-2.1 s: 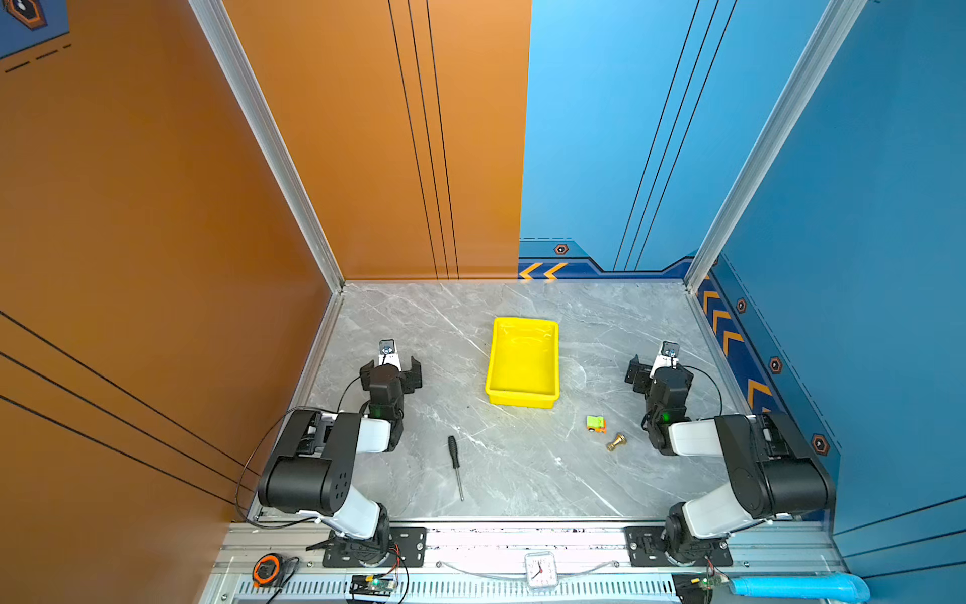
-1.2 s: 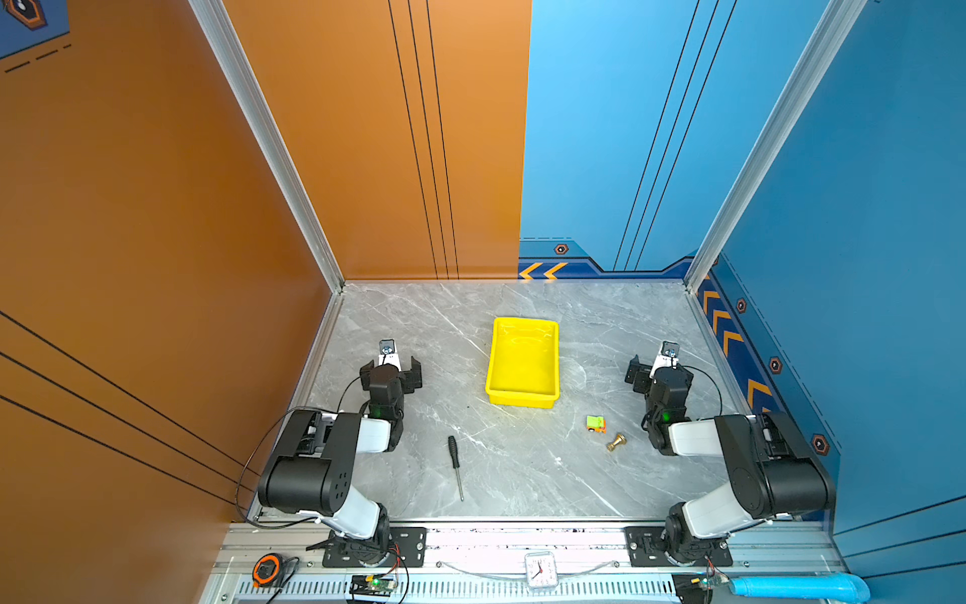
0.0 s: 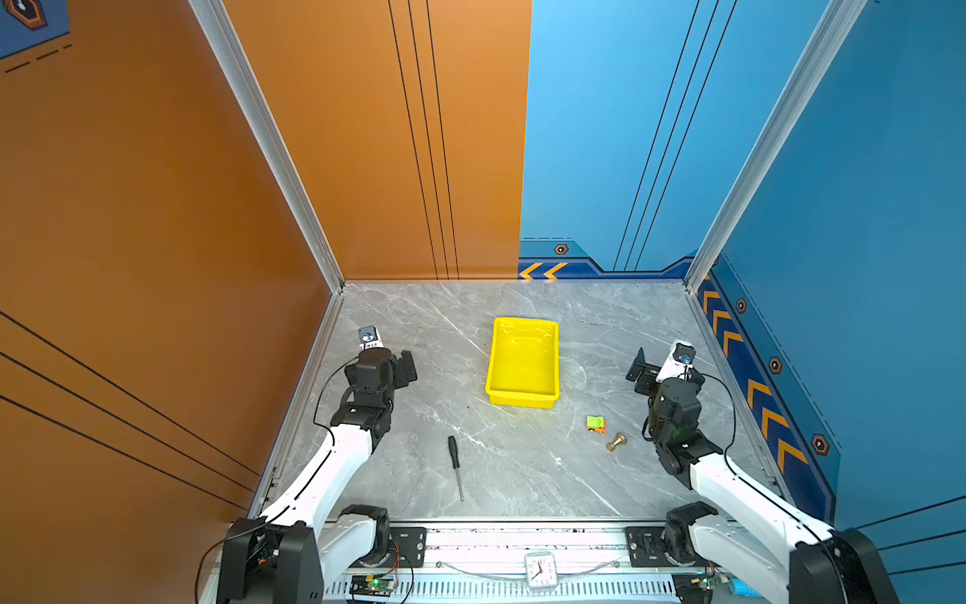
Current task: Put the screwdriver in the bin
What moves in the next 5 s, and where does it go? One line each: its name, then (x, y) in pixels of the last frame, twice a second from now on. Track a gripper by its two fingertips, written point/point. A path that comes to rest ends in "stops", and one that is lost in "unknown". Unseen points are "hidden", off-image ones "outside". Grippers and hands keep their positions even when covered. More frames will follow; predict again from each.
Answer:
black-handled screwdriver: (456, 465) (456, 465) (456, 465) (456, 465) (456, 465) (456, 465) (454, 465) (461, 424) (475, 380) (509, 347) (523, 350)
left gripper: (359, 355)/(406, 350) (399, 377)/(432, 376) (437, 413)/(457, 413) (443, 438)/(466, 438) (444, 447)/(469, 447) (446, 448)/(465, 448) (449, 448)/(461, 448) (456, 408)/(467, 408) (469, 365)/(481, 365) (504, 333)/(515, 333) (518, 337)/(529, 337)
right gripper: (640, 347)/(690, 359) (599, 359)/(649, 366) (544, 388)/(604, 384) (532, 406)/(593, 396) (536, 408)/(598, 397) (538, 408)/(599, 397) (539, 408)/(599, 396) (547, 396)/(608, 387) (559, 382)/(619, 377) (579, 367)/(635, 364) (580, 364)/(636, 363)

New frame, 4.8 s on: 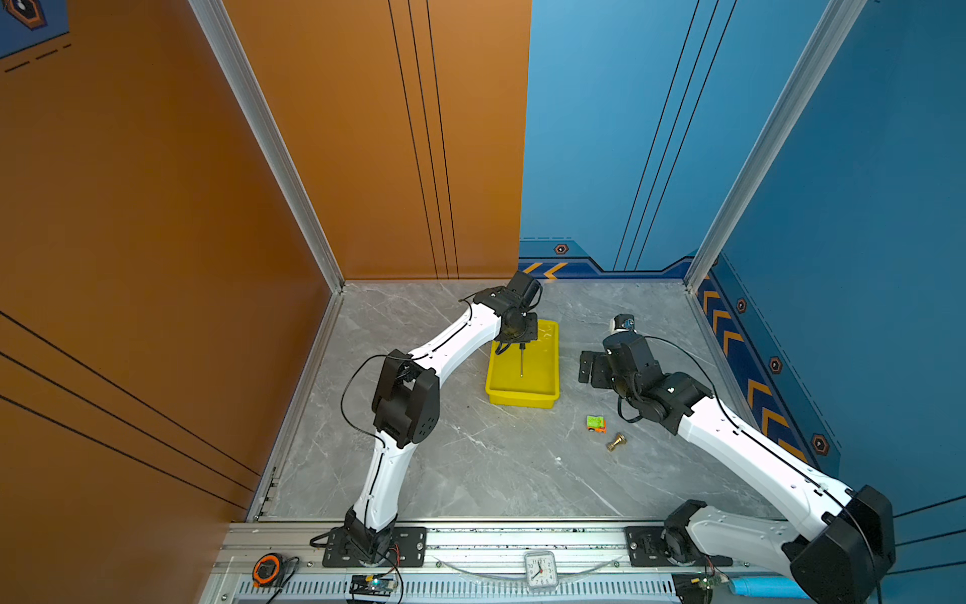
black-handled screwdriver: (522, 346) (524, 358) stops
left gripper: (518, 332)/(528, 332) (519, 346)/(530, 346) (519, 350)/(530, 350) (519, 354)/(530, 354) (519, 355)/(530, 355) (519, 355)/(530, 355) (516, 356)/(533, 356) (512, 356)/(537, 356) (510, 349)/(540, 350) (459, 358)/(483, 359) (416, 372)/(440, 372)
right gripper: (581, 364)/(637, 362) (578, 365)/(634, 364) (579, 364)/(635, 363) (580, 364)/(635, 362) (580, 364)/(635, 362) (582, 363)/(638, 361) (585, 360)/(641, 359) (588, 358)/(646, 358) (595, 355)/(652, 356) (597, 352)/(654, 355) (624, 366)/(674, 373)

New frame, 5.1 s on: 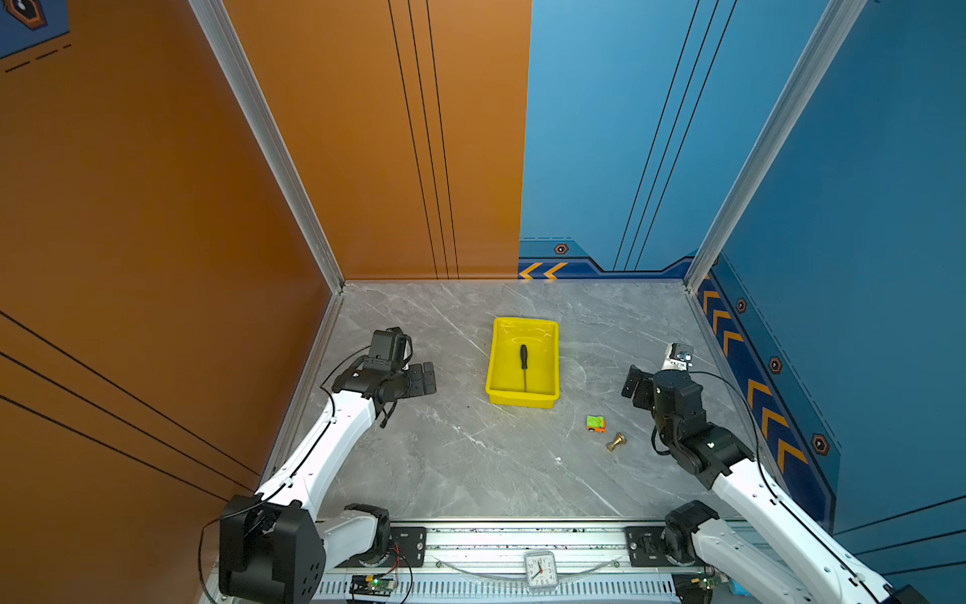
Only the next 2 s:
left gripper: (411, 374)/(435, 374) (383, 382)/(412, 381) (364, 390)/(412, 387) (367, 371)/(412, 366) (371, 365)/(414, 362)
right gripper: (629, 368)/(678, 376) (646, 391)/(697, 402) (640, 377)/(688, 385) (634, 365)/(680, 374) (629, 361)/(676, 368)

